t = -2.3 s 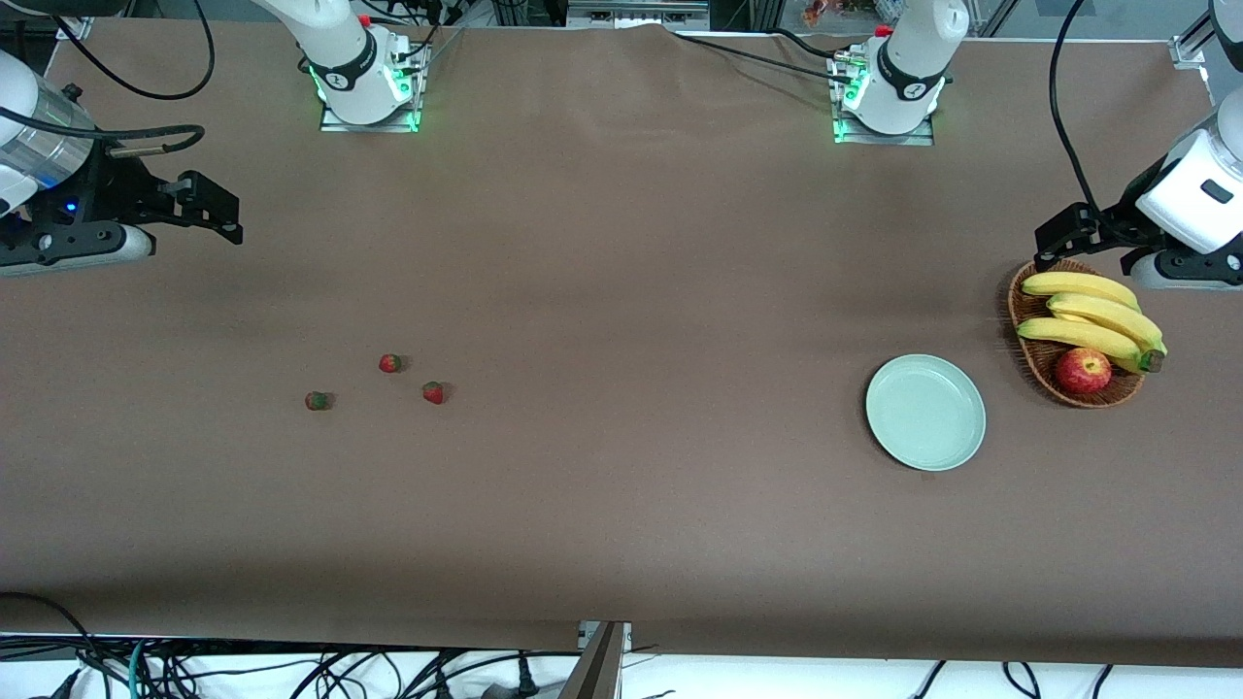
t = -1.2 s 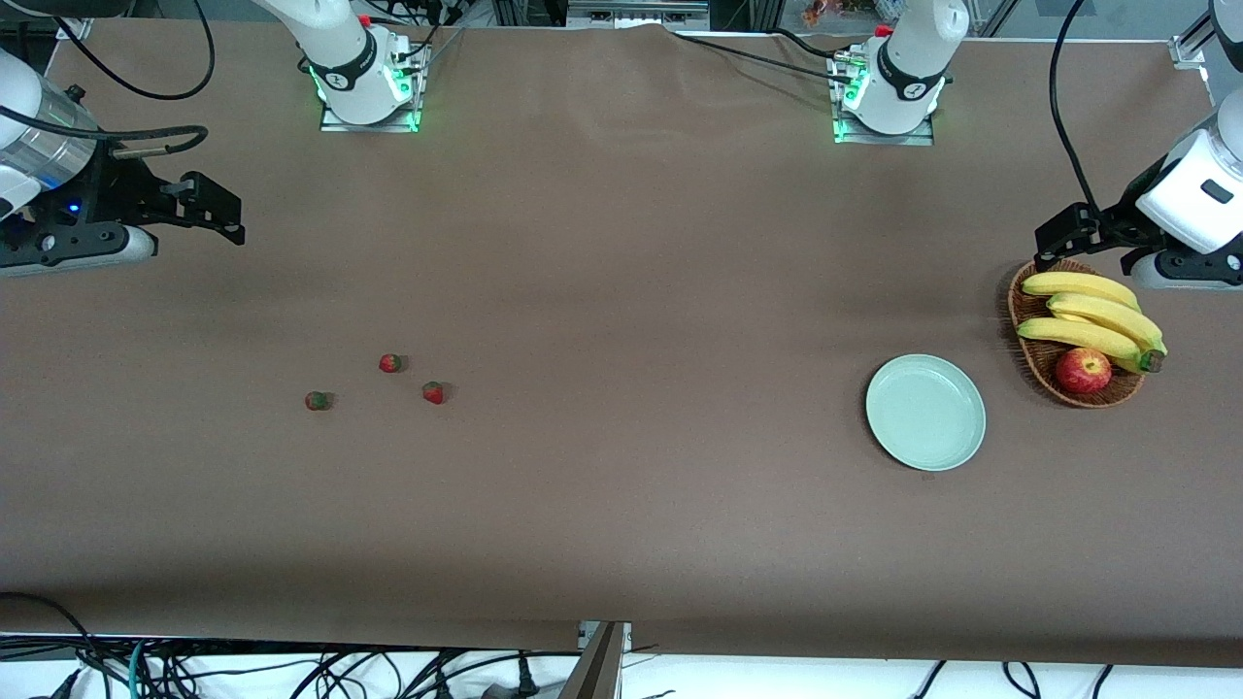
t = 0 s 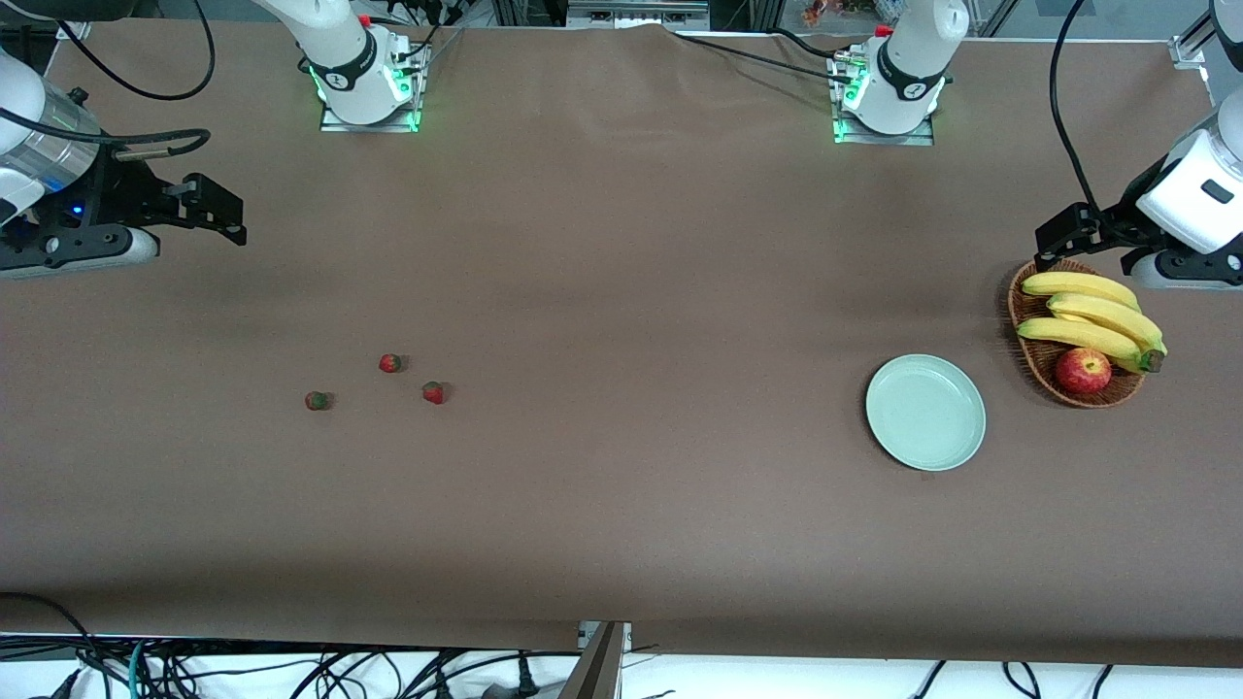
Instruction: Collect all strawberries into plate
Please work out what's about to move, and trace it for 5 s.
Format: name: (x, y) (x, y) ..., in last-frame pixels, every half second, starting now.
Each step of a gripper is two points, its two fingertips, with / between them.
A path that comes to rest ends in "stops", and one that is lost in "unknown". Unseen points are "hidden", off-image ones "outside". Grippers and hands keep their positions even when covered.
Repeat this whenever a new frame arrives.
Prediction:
red strawberry: (390, 363) (390, 363) (390, 363) (390, 363) (390, 363) (390, 363) (390, 363) (392, 365) (396, 371) (470, 382) (587, 396)
robot's right gripper: (162, 250)/(240, 240) (163, 250)/(241, 240) (163, 250)/(241, 240) (164, 250)/(242, 240) (189, 269)/(263, 260) (285, 338)/(343, 333) (340, 359)/(390, 356) (360, 364)/(408, 362) (379, 368)/(399, 367) (422, 384)/(443, 385) (579, 393)/(599, 398)

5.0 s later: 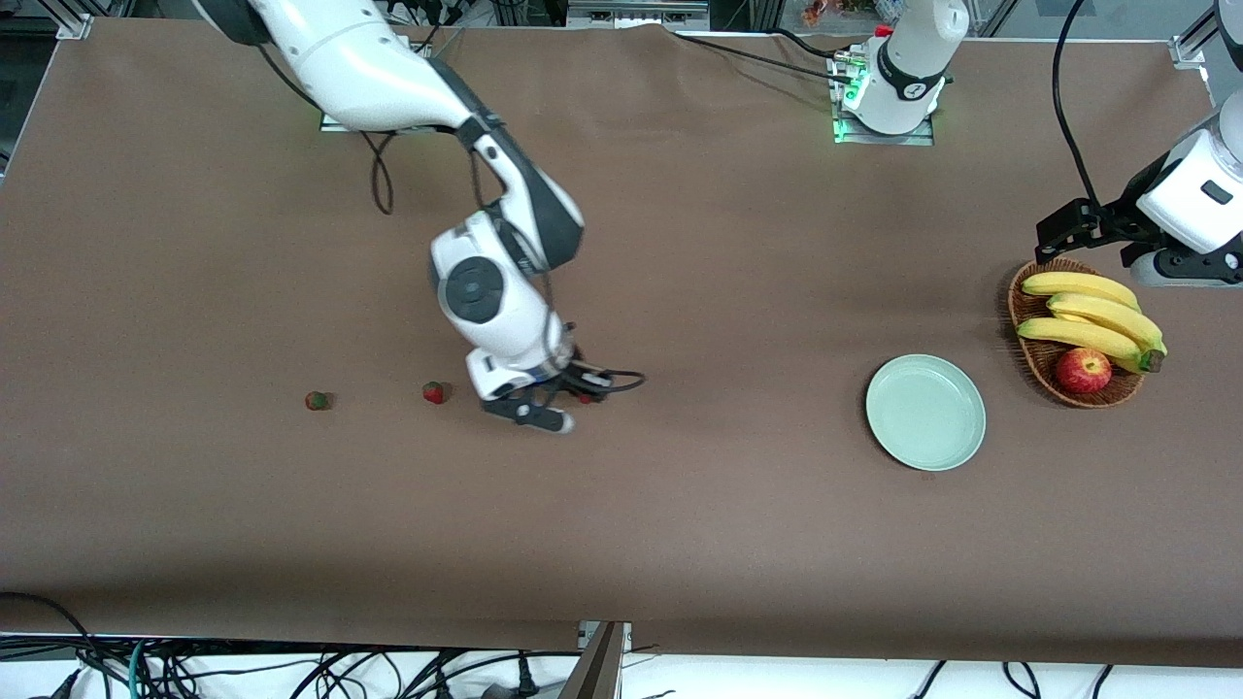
red strawberry: (585, 396) (692, 378) (747, 358) (765, 353) (765, 353) hidden hidden hidden hidden hidden hidden
red strawberry: (433, 392) (433, 392) (433, 392) (433, 392) (433, 392) (433, 392) (433, 392) (437, 395) (452, 400) (549, 395) (660, 362)
robot's left gripper: (1040, 257)/(1118, 258) (1040, 256)/(1118, 258) (1039, 256)/(1117, 258) (976, 287)/(1042, 290) (858, 343)/(913, 351) (769, 355)/(820, 362) (742, 349)/(790, 354) (758, 354)/(778, 356) (805, 353)/(826, 355) (904, 369)/(925, 376) (929, 393)/(947, 403)
robot's right gripper: (575, 393)/(596, 398) (695, 368)/(714, 374) (694, 364)/(728, 375) (578, 395)/(620, 412) (429, 424)/(475, 430) (406, 402)/(447, 408) (412, 390)/(450, 397) (425, 388)/(442, 391) (442, 395)/(458, 398) (545, 388)/(561, 393) (660, 370)/(676, 377)

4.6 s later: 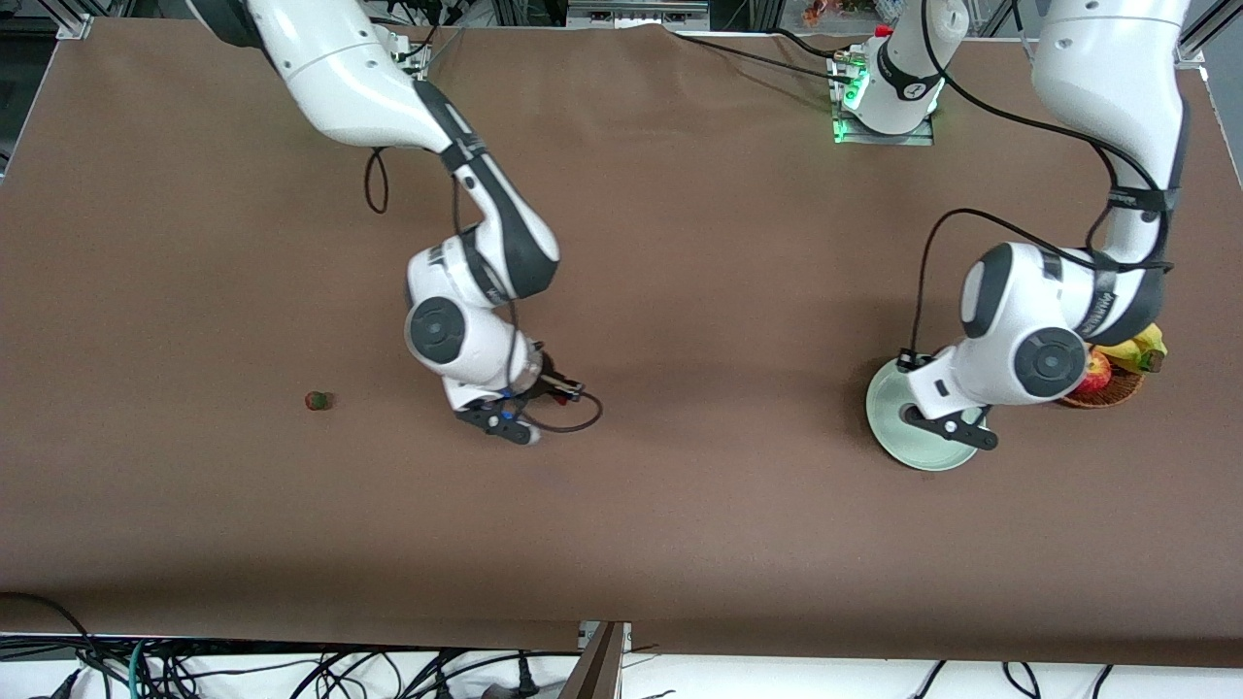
red strawberry: (561, 394) (673, 358) (730, 327) (736, 315) hidden hidden hidden hidden hidden hidden hidden
dark green-topped strawberry: (317, 402) (317, 402) (317, 402) (317, 402) hidden hidden (317, 402) (319, 402) (356, 409) (479, 405) (604, 378)
robot's left gripper: (912, 371)/(933, 379) (928, 393)/(945, 404) (918, 394)/(950, 415) (867, 366)/(916, 390) (758, 335)/(811, 341) (712, 323)/(761, 324) (717, 320)/(765, 320) (730, 322)/(750, 322) (785, 342)/(807, 343) (897, 374)/(918, 385) (896, 402)/(912, 417)
robot's right gripper: (558, 388)/(574, 394) (669, 363)/(688, 372) (663, 362)/(695, 379) (524, 385)/(564, 397) (384, 389)/(428, 392) (281, 397)/(325, 392) (284, 405)/(325, 399) (304, 406)/(332, 403) (332, 415)/(350, 412) (465, 416)/(484, 415) (582, 387)/(600, 390)

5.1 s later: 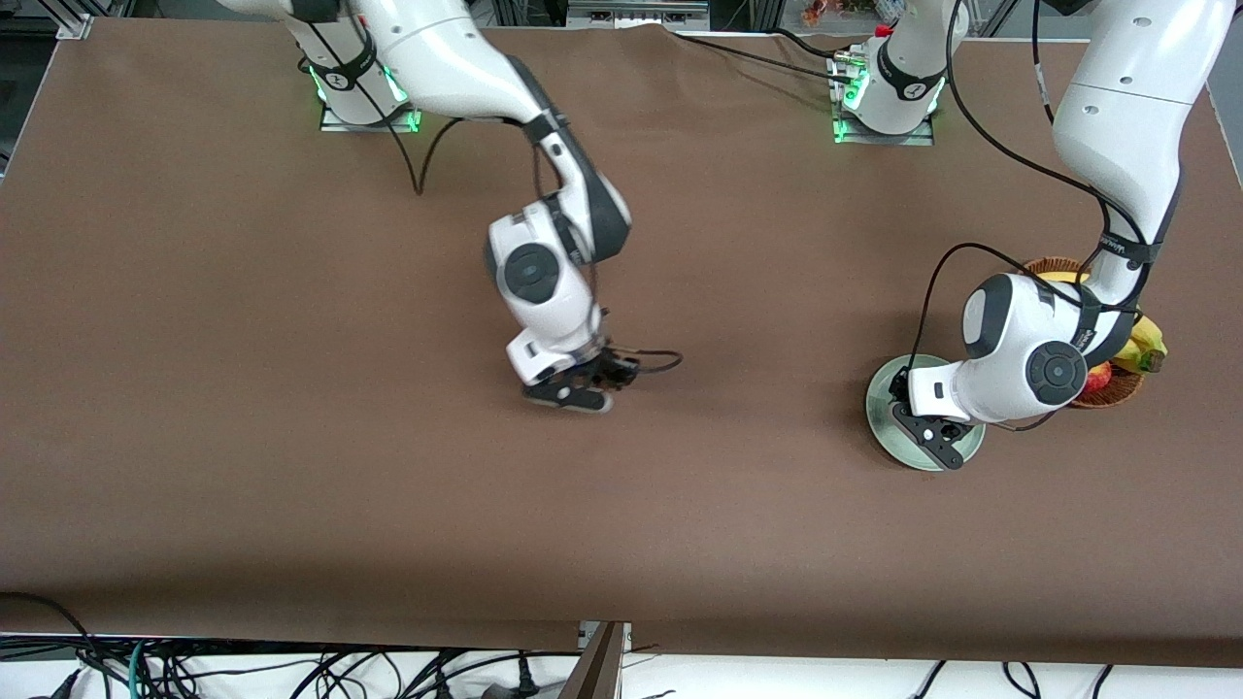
dark green-topped strawberry: (620, 375) (683, 352) (679, 355) (674, 359) hidden hidden hidden hidden hidden hidden hidden
robot's left gripper: (894, 402)/(910, 417) (890, 394)/(929, 431) (877, 377)/(924, 409) (761, 370)/(813, 386) (658, 369)/(708, 371) (651, 357)/(699, 358) (664, 355)/(690, 356) (683, 362)/(701, 362) (790, 369)/(810, 370) (891, 392)/(910, 401) (934, 421)/(948, 434)
robot's right gripper: (599, 383)/(617, 386) (666, 358)/(684, 363) (635, 365)/(677, 380) (542, 360)/(597, 376) (419, 333)/(482, 346) (318, 286)/(386, 292) (257, 261)/(329, 262) (220, 224)/(291, 227) (208, 237)/(280, 239) (175, 250)/(250, 254) (174, 261)/(250, 265)

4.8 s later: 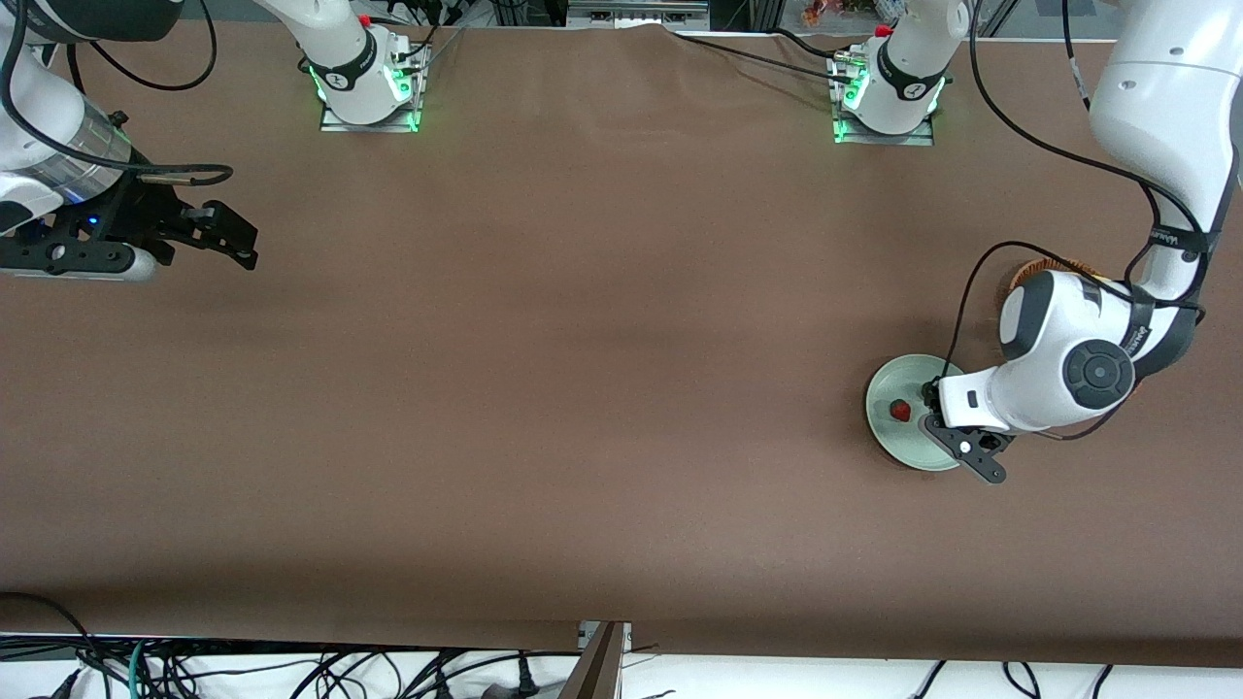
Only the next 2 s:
robot's left gripper: (931, 415)/(947, 427) (921, 420)/(938, 437) (938, 409)/(979, 449) (964, 367)/(1020, 404) (1012, 323)/(1095, 343)

